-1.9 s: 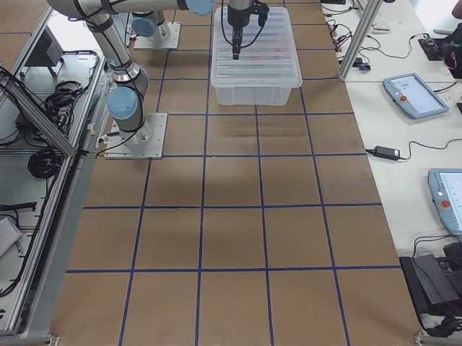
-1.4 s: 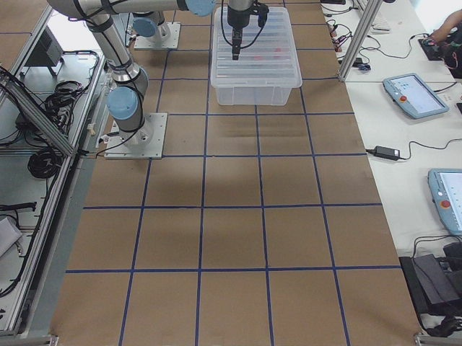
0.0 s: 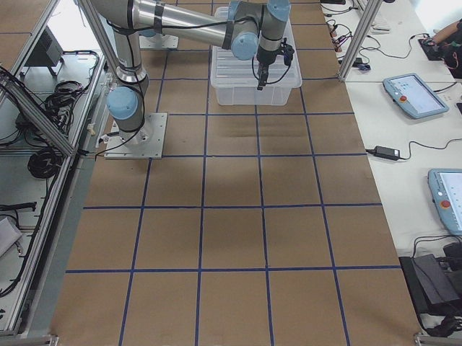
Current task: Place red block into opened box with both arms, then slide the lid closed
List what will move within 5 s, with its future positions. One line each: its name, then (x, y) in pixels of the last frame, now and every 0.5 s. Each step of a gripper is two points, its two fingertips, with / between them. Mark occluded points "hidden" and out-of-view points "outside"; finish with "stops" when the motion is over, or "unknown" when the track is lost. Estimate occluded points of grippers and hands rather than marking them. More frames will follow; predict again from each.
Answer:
clear plastic box lid: (256, 45) (256, 45) (256, 46) (256, 47) (256, 53) (256, 58) (256, 64) (256, 67) (256, 70) stops
robot's left gripper: outside outside outside outside/(253, 0) (260, 4)/(253, 10) (257, 11)/(250, 16) (256, 17)/(250, 22) (256, 19)/(253, 21) (260, 5)/(257, 7) outside outside
robot's right gripper: (260, 75)/(259, 89) (261, 78)/(261, 93) (262, 83)/(261, 97) (263, 86)/(262, 100) (265, 92)/(264, 106) (265, 98)/(265, 113) (266, 105)/(267, 120) (266, 108)/(267, 123) (265, 113)/(267, 129) stops

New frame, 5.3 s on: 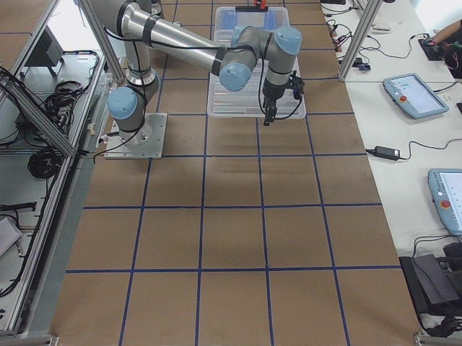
robot's left gripper: (259, 5)/(258, 8) (257, 21)/(257, 24) (255, 29)/(255, 32) (256, 37)/(256, 40) (257, 34)/(257, 41) (257, 17)/(256, 25) outside outside outside outside outside
robot's right gripper: (265, 108)/(266, 125) (254, 88)/(255, 104) (247, 83)/(247, 99) (247, 84)/(247, 100) (247, 86)/(246, 102) (248, 91)/(247, 108) (252, 109)/(251, 126) (253, 121)/(251, 138) (249, 123)/(247, 140) (249, 122)/(246, 139) (250, 114)/(247, 130)

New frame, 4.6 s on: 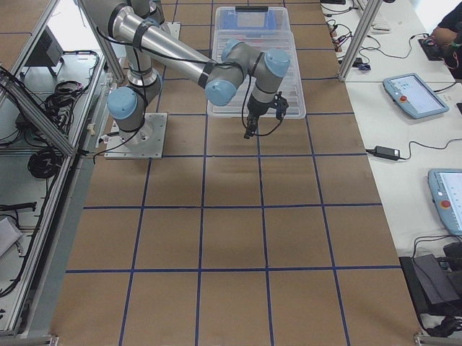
clear plastic box lid: (256, 73) (256, 66) (256, 59) (256, 52) (256, 46) stops
robot's right gripper: (249, 121)/(246, 138) (250, 113)/(247, 129) (251, 104)/(248, 118) (250, 94)/(248, 108) (251, 87)/(248, 100) (251, 84)/(248, 97) (253, 71)/(250, 85) (243, 54)/(240, 69) (238, 50)/(234, 65) stops

